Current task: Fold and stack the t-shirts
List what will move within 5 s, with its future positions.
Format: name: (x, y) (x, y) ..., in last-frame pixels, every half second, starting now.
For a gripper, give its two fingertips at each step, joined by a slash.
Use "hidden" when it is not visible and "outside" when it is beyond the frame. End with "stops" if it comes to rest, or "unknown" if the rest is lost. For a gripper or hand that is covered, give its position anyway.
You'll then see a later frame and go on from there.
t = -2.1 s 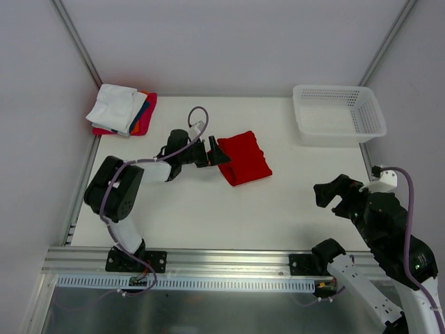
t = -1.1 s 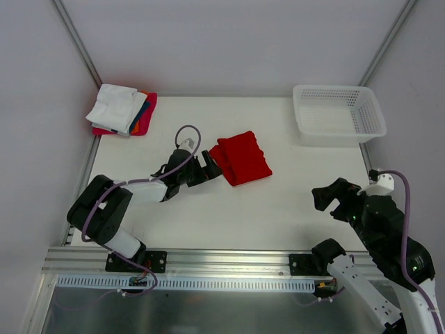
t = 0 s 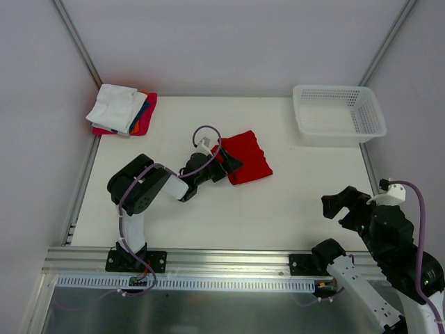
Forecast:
folded red t-shirt: (243, 158) (244, 155) (245, 151) (233, 144) (217, 137) (202, 129) (171, 127) (142, 112) (131, 101) (120, 98) (115, 98)
robot's left gripper: (230, 171)/(243, 163) (230, 167)/(243, 158) (234, 161)/(237, 159) (227, 150)/(227, 150) (202, 135)/(202, 135) (194, 123)/(194, 123) (164, 120)/(165, 120) (135, 104)/(135, 104) (122, 94)/(122, 94) (98, 98)/(99, 97) (94, 99)/(94, 98)
robot's right gripper: (325, 196)/(351, 205) (327, 199)/(352, 207) (336, 204)/(362, 214) (335, 205)/(361, 215) (323, 202)/(348, 211) (324, 203)/(348, 211) (310, 194)/(335, 199) (289, 195)/(312, 198) (278, 191)/(301, 193) (273, 193)/(295, 194) (272, 195)/(294, 197)

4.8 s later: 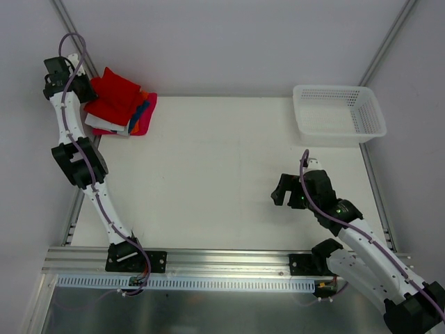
folded red t-shirt: (113, 97) (118, 100) (120, 102) stops
robot's left gripper: (96, 97)/(97, 96) (89, 111)/(98, 108) (87, 114)/(106, 104) (91, 99)/(109, 88) (117, 89)/(128, 78) (132, 88)/(145, 79) (117, 86)/(134, 78) (110, 89)/(128, 81) (99, 95)/(116, 86) (111, 83)/(126, 75) (105, 53)/(122, 47)
robot's right gripper: (272, 195)/(294, 196) (273, 197)/(295, 199) (273, 197)/(295, 199) (273, 201)/(294, 203) (273, 203)/(295, 206) (276, 204)/(298, 207) (276, 207)/(298, 210) (274, 205)/(296, 208) (272, 202)/(294, 205) (274, 203)/(296, 206) (277, 207)/(299, 210)

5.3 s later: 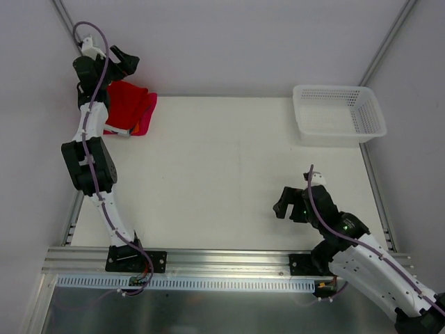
robot's left gripper: (123, 64)/(139, 57) (155, 107)/(159, 107) (102, 149)/(133, 144) (115, 174)/(143, 168) (108, 165)/(138, 158) (103, 157)/(132, 149) (104, 155)/(133, 147) (104, 155)/(133, 147) (103, 154)/(132, 147) (99, 156)/(128, 149) (102, 161)/(131, 153)
robot's right gripper: (275, 207)/(297, 209) (282, 195)/(308, 195) (281, 199)/(308, 199) (275, 206)/(301, 205) (271, 210)/(296, 209) (276, 211)/(302, 210) (277, 214)/(303, 213) (276, 216)/(302, 215) (275, 217)/(301, 216) (273, 221)/(299, 219) (273, 222)/(298, 219)

